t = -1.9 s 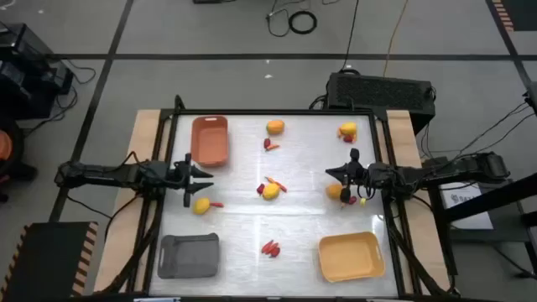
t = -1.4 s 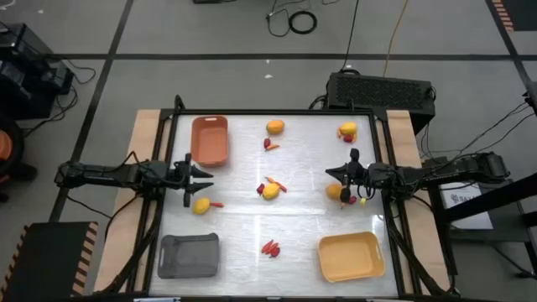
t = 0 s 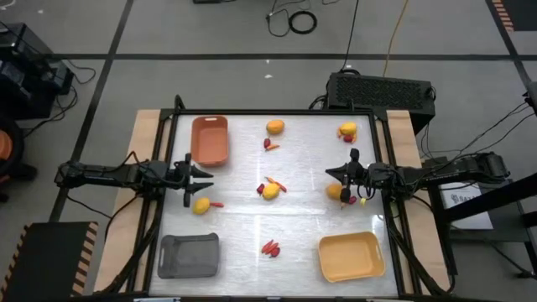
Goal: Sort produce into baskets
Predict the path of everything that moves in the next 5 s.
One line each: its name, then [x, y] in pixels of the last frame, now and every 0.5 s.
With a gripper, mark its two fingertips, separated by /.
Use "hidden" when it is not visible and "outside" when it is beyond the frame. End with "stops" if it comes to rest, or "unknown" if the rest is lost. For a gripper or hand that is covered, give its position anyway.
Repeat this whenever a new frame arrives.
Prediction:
robot's left gripper: [213, 178]/[213, 185] [213, 178]/[213, 185] [213, 178]/[213, 185] [213, 178]/[213, 185] [213, 178]/[213, 185] [214, 176]/[214, 183] [214, 175]/[213, 181] [233, 171]/[233, 179] [232, 173]/[233, 188] [200, 190]/[205, 205] [197, 197]/[202, 211]
robot's right gripper: [325, 171]/[325, 171] [325, 171]/[325, 171] [325, 171]/[325, 171] [325, 171]/[325, 171] [325, 170]/[325, 170] [328, 158]/[328, 158] [314, 155]/[314, 155] [289, 172]/[289, 172] [290, 178]/[290, 178] stops

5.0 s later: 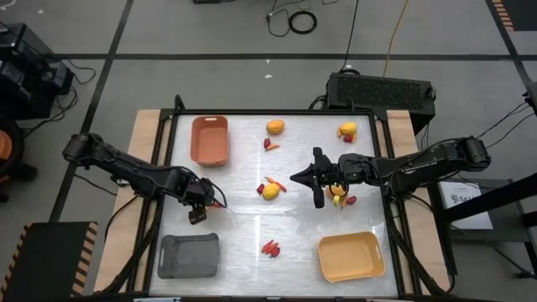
yellow mango: [201, 206] [201, 206] [201, 206] [203, 164] [205, 134] [210, 133] [215, 140] stops
robot's left gripper: [197, 197]/[202, 211] [198, 199]/[204, 212] [201, 202]/[204, 211] [207, 159]/[213, 168] [199, 131]/[207, 138] [203, 127]/[211, 135] [204, 121]/[214, 132] [236, 121]/[244, 133] [268, 115]/[274, 127] [276, 117]/[281, 129] [273, 123]/[278, 134]
robot's right gripper: [290, 178]/[290, 178] [290, 175]/[290, 175] [290, 176]/[290, 176] [289, 175]/[289, 175] [289, 175]/[289, 175] [290, 183]/[290, 183] [291, 190]/[291, 190] [291, 190]/[291, 190] [291, 191]/[291, 191] [292, 199]/[292, 199] [292, 196]/[292, 196]

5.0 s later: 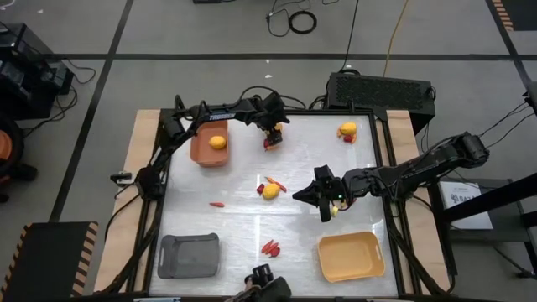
orange-yellow mango: [275, 127] [274, 127] [246, 127] [218, 127] [209, 136] [213, 150] [215, 155] hidden hidden [215, 155] [215, 155]
robot's left gripper: [273, 123]/[278, 134] [270, 124]/[274, 133] [252, 116]/[256, 126] [206, 123]/[212, 133] [202, 133]/[211, 142] [204, 133]/[215, 145] [236, 148]/[240, 163] [254, 165]/[253, 183] [240, 172]/[241, 189] [216, 172]/[217, 189] [204, 163]/[209, 177]
robot's right gripper: [292, 196]/[292, 196] [292, 196]/[292, 196] [292, 195]/[292, 195] [292, 192]/[292, 192] [291, 189]/[291, 189] [291, 189]/[291, 189] [308, 202]/[308, 202] [339, 182]/[339, 181] [337, 196]/[340, 182] [335, 195]/[338, 176] [337, 197]/[341, 180]

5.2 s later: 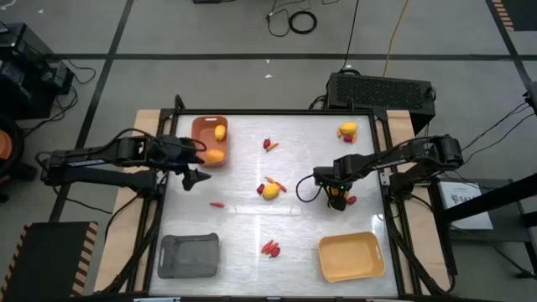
orange mango: [336, 191] hidden [284, 164] [244, 150] [209, 136] [208, 136] [207, 142] [209, 142] [209, 142] [209, 142] hidden
robot's left gripper: [205, 162]/[211, 176] [206, 161]/[211, 175] [199, 154]/[205, 168] [201, 153]/[206, 168] [195, 161]/[200, 176] [191, 163]/[197, 178] [191, 162]/[197, 176] [193, 158]/[199, 173] [204, 152]/[209, 167] [215, 145]/[224, 158] [236, 141]/[245, 151]
robot's right gripper: [336, 199]/[340, 182] [334, 195]/[338, 184] [282, 178]/[286, 166] [227, 160]/[233, 149] [199, 139]/[207, 130] [201, 137]/[210, 130] [202, 144]/[210, 138] [250, 128]/[261, 119] [307, 120]/[319, 106] [337, 126]/[347, 113] [343, 130]/[351, 117]

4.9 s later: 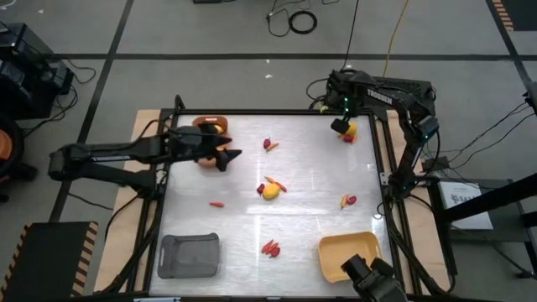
yellow mango: [348, 128] [349, 129] [349, 129] [349, 129] [349, 129] [348, 128] [348, 129] [348, 129] [350, 130] [340, 124] [302, 125]
robot's left gripper: [233, 140]/[242, 151] [239, 147]/[248, 156] [240, 148]/[248, 158] [240, 149]/[248, 159] [240, 150]/[248, 160] [240, 150]/[248, 160] [239, 151]/[247, 160] [239, 151]/[247, 161] [240, 155]/[248, 166] [240, 156]/[247, 167] [210, 151]/[221, 162]
robot's right gripper: [343, 130]/[351, 117] [343, 133]/[349, 119] [346, 137]/[351, 123] [346, 136]/[351, 122] [346, 137]/[354, 123] [343, 133]/[351, 120] [343, 131]/[353, 119] [343, 133]/[353, 122] [346, 131]/[351, 125] [344, 123]/[349, 117] [275, 131]/[279, 126]

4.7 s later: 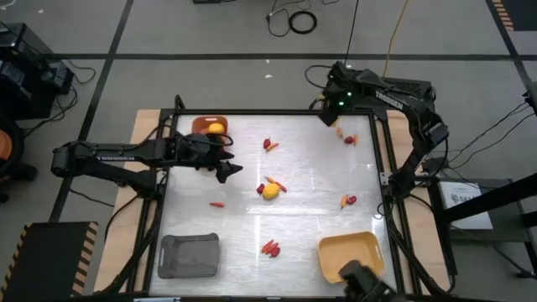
yellow mango: [332, 119] [282, 129] [232, 139] [220, 143] [219, 143] [219, 143] [219, 143] [219, 143] [219, 143] [219, 143] hidden
robot's left gripper: [234, 157]/[242, 168] [201, 152]/[212, 163] [197, 154]/[208, 166] [196, 155]/[207, 166] [206, 150]/[217, 162] [244, 167]/[247, 184] [271, 183]/[275, 201] [276, 178]/[283, 194] [268, 182]/[274, 199] [269, 184]/[273, 200] [270, 187]/[273, 198]
robot's right gripper: [324, 121]/[329, 116] [243, 127]/[247, 122] [210, 133]/[214, 128] [212, 137]/[219, 131] [244, 142]/[249, 135] [290, 171]/[294, 159] [318, 183]/[320, 171] [328, 198]/[329, 188] [316, 211]/[316, 201] [313, 208]/[313, 199] [311, 201]/[312, 193]

